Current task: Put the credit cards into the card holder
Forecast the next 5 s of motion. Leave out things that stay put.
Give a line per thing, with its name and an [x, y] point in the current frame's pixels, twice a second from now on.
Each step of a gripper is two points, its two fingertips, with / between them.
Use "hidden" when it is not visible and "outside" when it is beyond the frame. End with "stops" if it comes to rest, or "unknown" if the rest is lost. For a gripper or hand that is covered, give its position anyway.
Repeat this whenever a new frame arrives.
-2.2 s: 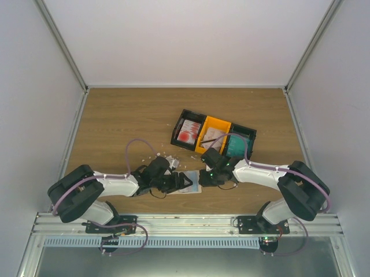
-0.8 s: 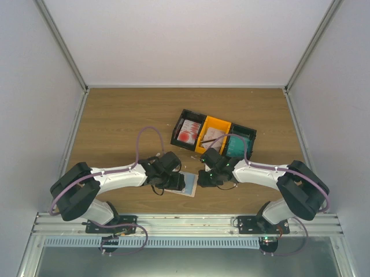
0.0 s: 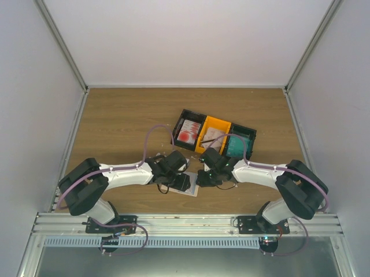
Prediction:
robot's left gripper: [181, 184]/[190, 186] [183, 186]/[192, 188] [182, 182]/[188, 184] [181, 187]/[184, 187] [182, 186]/[183, 187] [182, 185]/[183, 185] [183, 186]/[185, 187] stops
robot's right gripper: [197, 183]/[201, 183] [197, 182]/[201, 182] [199, 175]/[208, 175] [197, 181]/[201, 181] [194, 183]/[199, 184] [194, 183]/[199, 184] [193, 183]/[199, 183] [194, 183]/[199, 184] [195, 184]/[200, 184] [193, 183]/[196, 183] [192, 183]/[193, 183]

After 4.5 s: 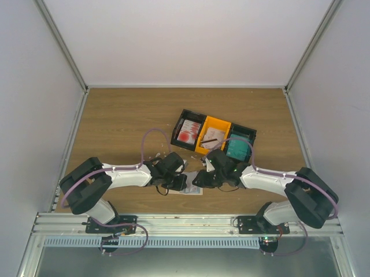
beige card holder with clear sleeves: [184, 183] [186, 181] [188, 179] stops
white floral credit card: [191, 182] [191, 179] [189, 178] [186, 179] stops
robot's left gripper: [185, 187]/[185, 187] [184, 186]/[186, 186] [175, 173]/[184, 174] [168, 166]/[178, 166] [164, 163]/[176, 163] [160, 160]/[174, 159] [160, 151]/[174, 148] [167, 153]/[179, 150] [170, 154]/[181, 151] [172, 152]/[182, 149] [173, 150]/[182, 147]
robot's right gripper: [193, 183]/[196, 183] [192, 184]/[193, 184] [195, 178]/[197, 178] [183, 176]/[191, 175] [179, 179]/[186, 179] [193, 141]/[203, 140] [194, 116]/[204, 112] [200, 137]/[209, 130] [204, 144]/[214, 135] [207, 140]/[217, 132] [206, 146]/[214, 138]

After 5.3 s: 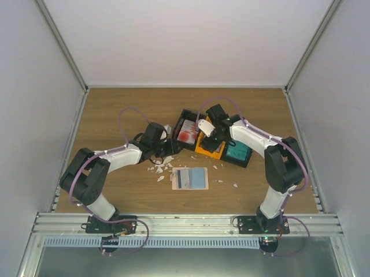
white floral credit card: [213, 140] [213, 140] hidden hidden hidden [211, 139] [206, 136] [200, 138] [194, 141] [192, 142] [191, 144]
robot's left gripper: [174, 150]/[183, 147] [174, 151]/[183, 148] [173, 151]/[183, 148] [173, 150]/[182, 148] [173, 151]/[182, 148] [174, 146]/[185, 143] [168, 133]/[182, 135] [178, 138]/[184, 144] [192, 143]/[195, 144] [194, 141]/[195, 142] [193, 144]/[193, 145]
robot's right gripper: [204, 149]/[212, 138] [200, 152]/[209, 138] [201, 155]/[209, 145] [203, 152]/[206, 148] [207, 143]/[207, 142] [211, 129]/[211, 129] [206, 133]/[206, 133] [202, 133]/[202, 133] [194, 135]/[194, 135] [194, 135]/[195, 134] [199, 136]/[200, 134]

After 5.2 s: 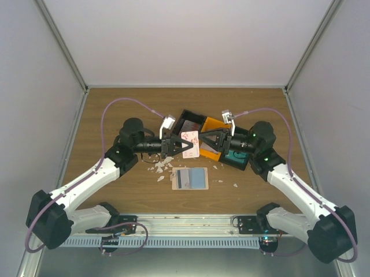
white floral credit card: [190, 144] [190, 146] [191, 143] [188, 139] [180, 151] [175, 168] [171, 178] [165, 183] [166, 184] stops
white floral credit card: hidden hidden hidden [197, 134] [201, 142] [202, 161] [195, 174] [192, 175] [191, 176] [190, 177] [186, 178]
robot's left gripper: [192, 145]/[192, 145] [192, 147]/[192, 147] [194, 144]/[194, 144] [190, 138]/[191, 138] [182, 143]/[182, 143] [176, 168]/[176, 168] [172, 177]/[173, 177] [165, 183]/[166, 183] [167, 184]/[167, 184] [169, 186]/[169, 186] [169, 186]/[170, 186]
robot's right gripper: [199, 136]/[200, 135] [197, 139]/[197, 137] [195, 139]/[195, 139] [198, 132]/[198, 132] [213, 124]/[213, 125] [205, 156]/[205, 156] [196, 170]/[196, 170] [195, 170]/[195, 171] [192, 172]/[192, 172] [193, 173]/[193, 173] [187, 174]/[188, 174]

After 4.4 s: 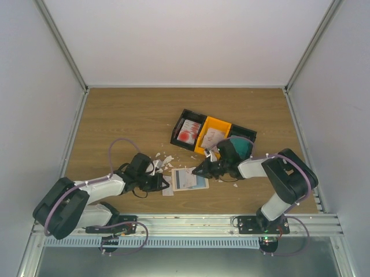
white floral credit card: [168, 186] [168, 186] [169, 186] [169, 186] [168, 184] [169, 185] [171, 187] [172, 187] [173, 185] [175, 179] [183, 163]
robot's left gripper: [168, 186]/[169, 186] [169, 186]/[169, 186] [170, 186]/[170, 186] [170, 187]/[170, 187] [170, 184]/[170, 184] [170, 185]/[171, 185] [172, 187]/[172, 187] [174, 187]/[174, 187] [174, 187]/[175, 187] [176, 179]/[176, 179] [188, 157]/[188, 157]
robot's right gripper: [193, 173]/[193, 173] [188, 174]/[188, 174] [186, 172]/[192, 174] [185, 170]/[196, 172] [189, 171]/[201, 172] [188, 174]/[198, 175] [188, 176]/[198, 177] [183, 175]/[193, 176] [181, 175]/[191, 176] [188, 164]/[200, 164] [186, 163]/[190, 158]

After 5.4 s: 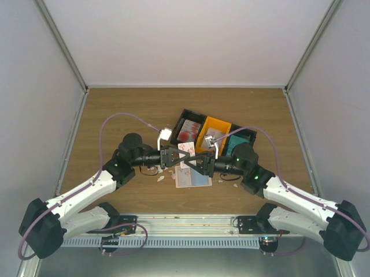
white floral credit card: [187, 155] [188, 156] [187, 157] [185, 162] [187, 176] [188, 175] [188, 175] [190, 176] stops
robot's left gripper: [189, 154]/[189, 155] [187, 154]/[188, 156] [185, 160]/[185, 160] [182, 166]/[182, 166] [185, 180]/[185, 180] [187, 178]/[187, 178] [186, 178]/[187, 178] [189, 180]/[189, 179] stops
robot's right gripper: [185, 161]/[186, 159] [187, 161]/[187, 161] [187, 162]/[187, 162] [194, 163]/[202, 160] [205, 176]/[216, 175] [204, 179]/[215, 177] [206, 179]/[214, 178] [206, 179]/[214, 178] [206, 179]/[213, 178] [204, 180]/[211, 179] [202, 181]/[208, 181]

